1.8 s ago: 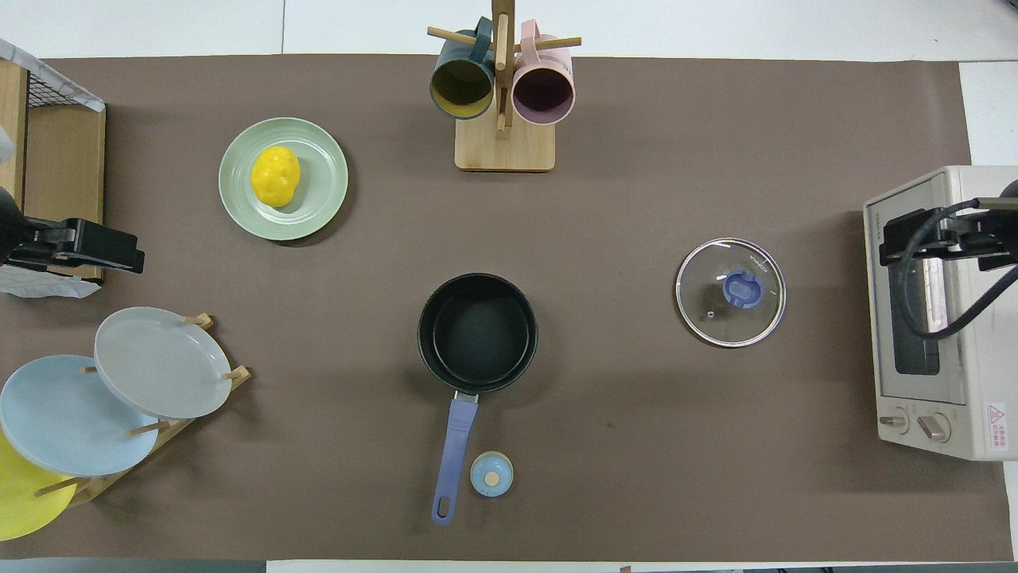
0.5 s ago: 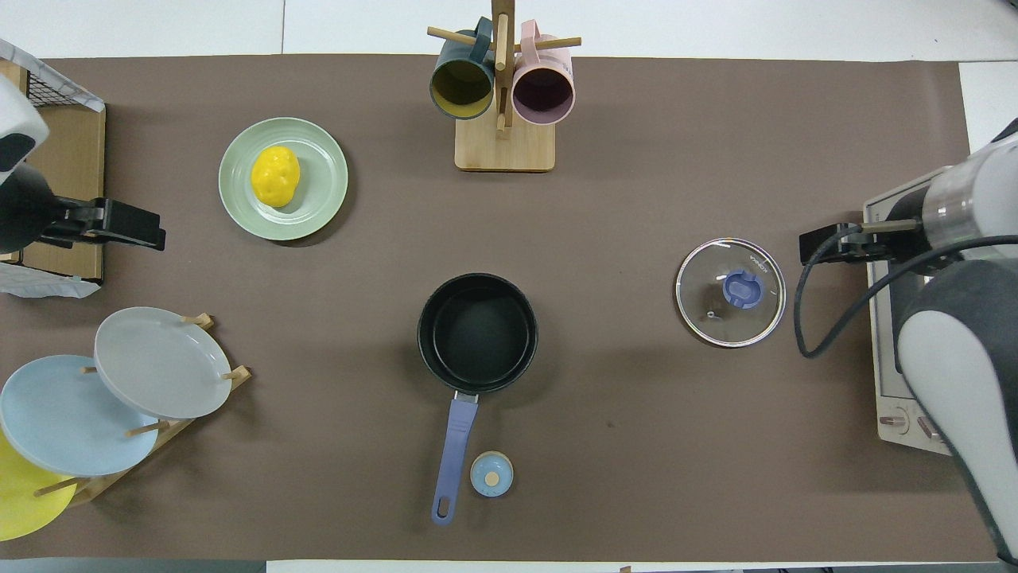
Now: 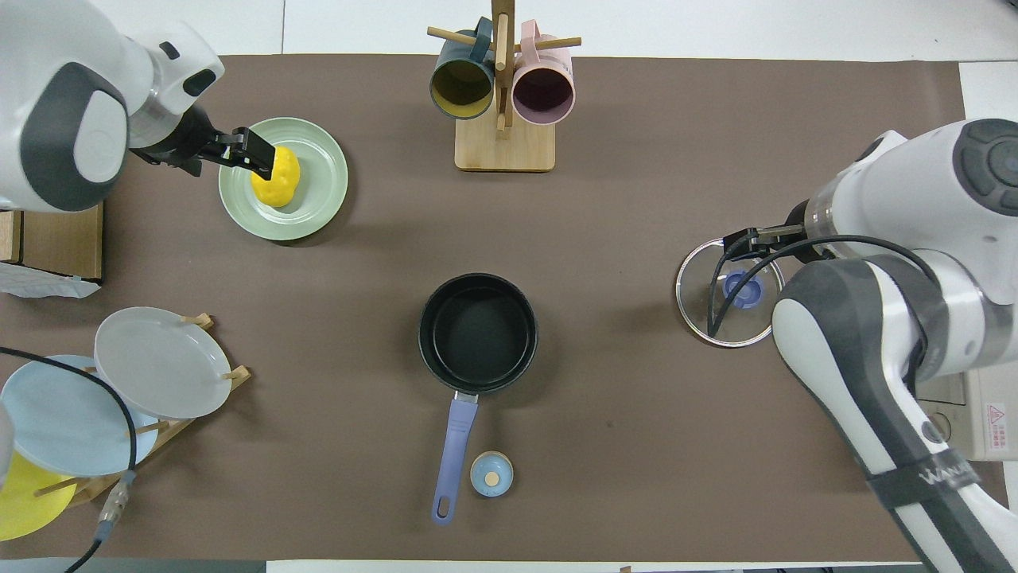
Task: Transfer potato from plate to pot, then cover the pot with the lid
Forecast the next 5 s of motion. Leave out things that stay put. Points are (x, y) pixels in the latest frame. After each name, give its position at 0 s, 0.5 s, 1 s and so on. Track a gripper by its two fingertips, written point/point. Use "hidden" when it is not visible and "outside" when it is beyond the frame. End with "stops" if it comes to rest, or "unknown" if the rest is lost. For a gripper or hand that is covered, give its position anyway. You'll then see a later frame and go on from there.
yellow potato: (275, 175) (275, 175) (275, 175) (275, 175) (268, 170) (236, 185) (298, 228) (380, 274) (461, 320) (475, 332) (477, 338)
glass lid with blue knob: (730, 291) (730, 291) (730, 291) (730, 291) (730, 291) (730, 291) (746, 288) (766, 283) (785, 279) stops
robot's left gripper: (264, 170)/(198, 168) (288, 159)/(230, 155) (291, 160)/(234, 155) (297, 168)/(242, 163) (290, 166)/(253, 162) (254, 165)/(207, 164) (356, 242)/(303, 242) (478, 306)/(431, 304) (492, 311)/(449, 309) (498, 316)/(458, 313) (496, 324)/(457, 321)
robot's right gripper: (804, 247)/(736, 252) (780, 265)/(718, 271) (772, 274)/(714, 282) (781, 285)/(724, 293) (766, 282)/(710, 293) (759, 283)/(713, 292) (755, 285)/(717, 292) (772, 262)/(730, 272) (824, 255)/(770, 269) stops

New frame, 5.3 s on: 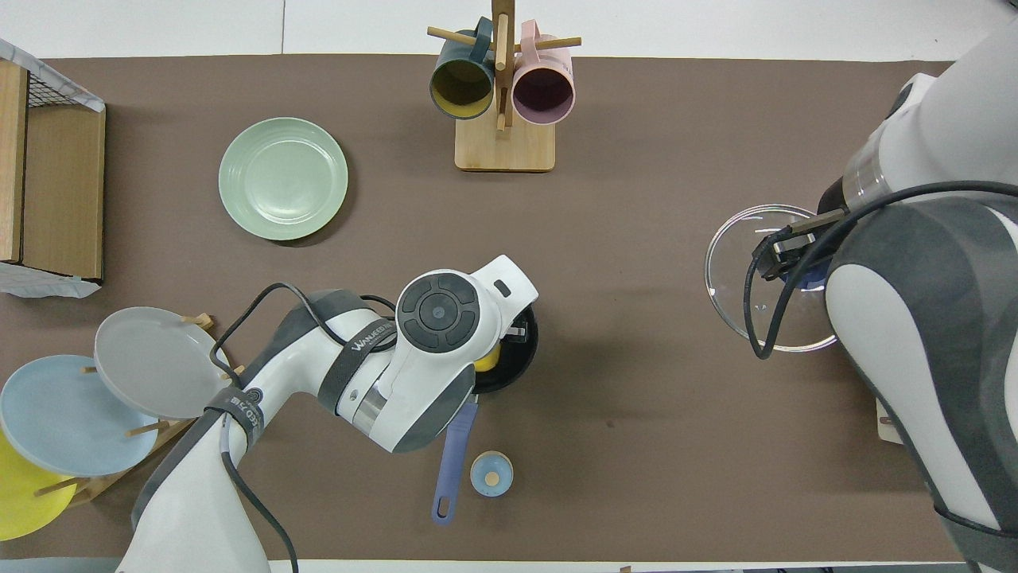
glass lid with blue knob: (781, 279) (781, 279) (781, 279) (781, 279) (715, 285) (536, 308) (480, 328) stops
robot's left gripper: (500, 330)/(462, 327) (500, 342)/(462, 339) (498, 347)/(461, 344) (503, 333)/(443, 328) (387, 242)/(311, 242) (195, 208)/(111, 212) (174, 239)/(90, 246) (166, 247)/(79, 254) (171, 249)/(86, 257) (173, 256)/(87, 264) (172, 258)/(87, 265)
robot's right gripper: (822, 255)/(768, 270) (822, 255)/(768, 270) (822, 255)/(768, 270) (822, 256)/(768, 270) (777, 254)/(724, 266) (569, 298)/(519, 305) (491, 331)/(447, 339) (493, 338)/(449, 345) (496, 331)/(453, 339) stops

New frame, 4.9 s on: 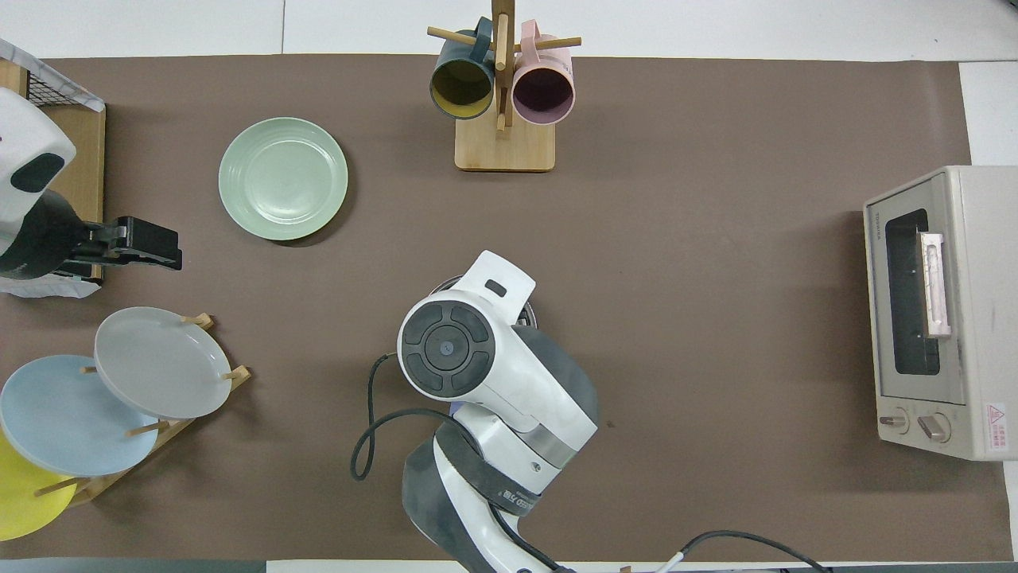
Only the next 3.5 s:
robot's right gripper: (496, 325)/(454, 334) (511, 327)/(449, 340) (527, 306)/(459, 316) (692, 261)/(609, 268) (917, 275)/(824, 282) (953, 278)/(859, 281) (956, 268)/(863, 269) (959, 257)/(865, 258)

